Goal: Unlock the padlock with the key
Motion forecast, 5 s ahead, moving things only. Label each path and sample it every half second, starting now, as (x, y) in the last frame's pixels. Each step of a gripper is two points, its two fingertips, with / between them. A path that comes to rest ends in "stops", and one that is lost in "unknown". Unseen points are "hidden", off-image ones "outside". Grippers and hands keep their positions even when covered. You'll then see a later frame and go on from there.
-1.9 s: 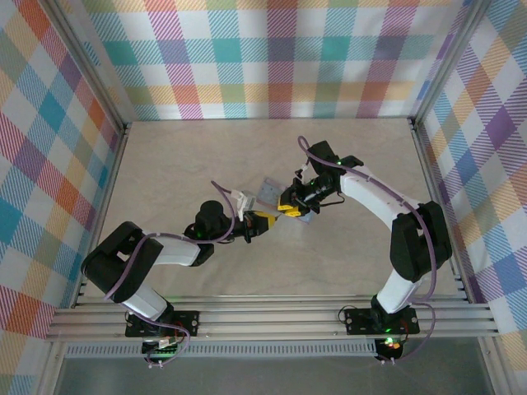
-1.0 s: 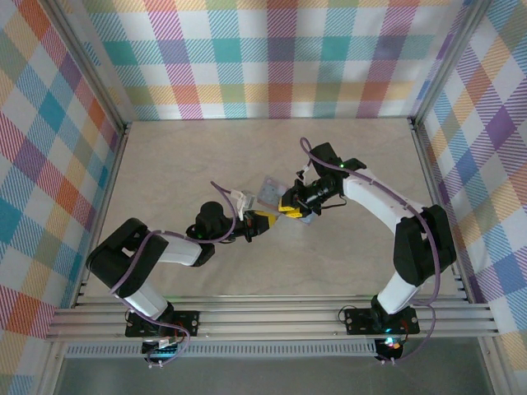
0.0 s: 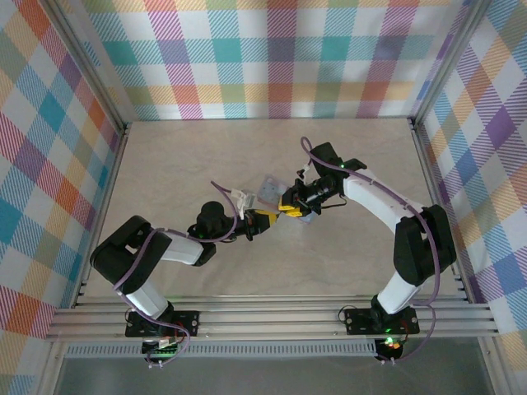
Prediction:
light blue cartoon box: (287, 200) (287, 200) (288, 199) (288, 199) (286, 197) (281, 193) (277, 188) (273, 189) (269, 189) stops
small blue padlock: (283, 211) (284, 211) (285, 211) (284, 212) (281, 214) (277, 216) stops
robot's left gripper: (275, 216)/(275, 216) (276, 216)/(276, 216) (278, 216)/(278, 216) (279, 216)/(279, 216) (280, 215)/(280, 215) (276, 222)/(276, 222) (275, 228)/(277, 229) (263, 233)/(268, 234) (265, 222)/(270, 223) (268, 222)/(271, 223) (272, 221)/(274, 221)
robot's right gripper: (281, 209)/(285, 212) (281, 209)/(285, 212) (282, 209)/(286, 212) (282, 210)/(286, 213) (281, 211)/(285, 214) (277, 217)/(281, 219) (270, 214)/(273, 216) (272, 219)/(276, 221) stops

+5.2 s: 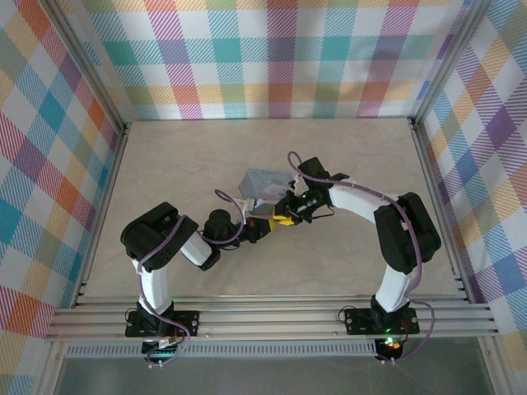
light blue cartoon box: (268, 190) (268, 193) (268, 194) (266, 194) (264, 194) (261, 193) (259, 193) (259, 195) stops
robot's left gripper: (274, 221)/(274, 221) (271, 224)/(271, 224) (269, 225)/(269, 225) (269, 224)/(269, 224) (269, 224)/(269, 224) (268, 224)/(268, 224) (267, 225)/(267, 225) (267, 229)/(267, 229) stops

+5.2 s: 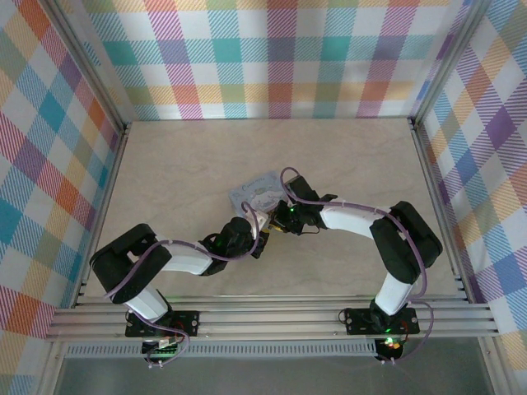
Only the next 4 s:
small blue padlock: (273, 225) (273, 225) (274, 222) (283, 210) (305, 200) (330, 206) (335, 206) stops
small metal key: (268, 230) (269, 230) (270, 227) (279, 215) (302, 206) (327, 213) stops
robot's left gripper: (267, 232)/(267, 232) (256, 227)/(270, 236) (238, 226)/(255, 233) (224, 233)/(244, 238) (224, 221)/(245, 226) (228, 224)/(249, 230) (207, 194)/(237, 200) (178, 192)/(208, 196) (165, 203)/(194, 202)
robot's right gripper: (271, 223)/(272, 224) (273, 223)/(274, 224) (274, 218)/(275, 218) (279, 214)/(280, 215) (313, 188)/(314, 189) (331, 204)/(340, 207) (338, 193)/(364, 195) (350, 208)/(378, 211) (348, 196)/(377, 197)

